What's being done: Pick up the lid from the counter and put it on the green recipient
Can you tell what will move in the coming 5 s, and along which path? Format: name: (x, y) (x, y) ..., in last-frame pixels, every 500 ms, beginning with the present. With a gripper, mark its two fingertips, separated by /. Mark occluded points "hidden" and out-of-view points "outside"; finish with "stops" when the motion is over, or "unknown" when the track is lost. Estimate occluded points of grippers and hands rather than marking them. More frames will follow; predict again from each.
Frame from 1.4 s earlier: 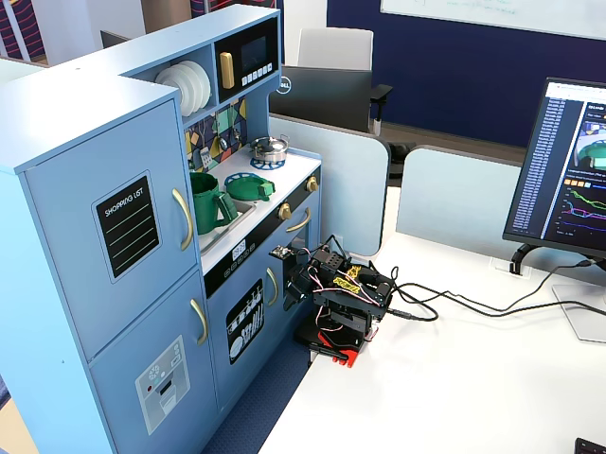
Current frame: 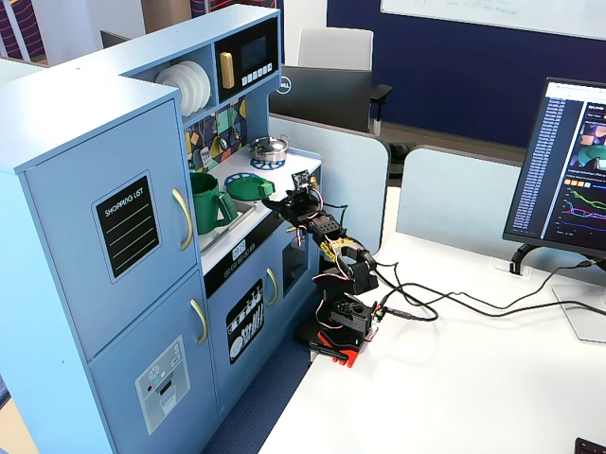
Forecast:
green lid: (249, 188) (244, 181) (240, 174) (235, 167) (216, 169) (201, 171) (201, 175) stops
black robot gripper: (262, 201)/(283, 192) (256, 190)/(273, 183) (250, 179)/(264, 174) (244, 168)/(254, 165) (225, 169)/(234, 165) (210, 171)/(218, 167) (207, 177)/(217, 172) (204, 182)/(217, 172) (226, 204)/(240, 189) (269, 262)/(276, 254) (281, 307)/(284, 304)

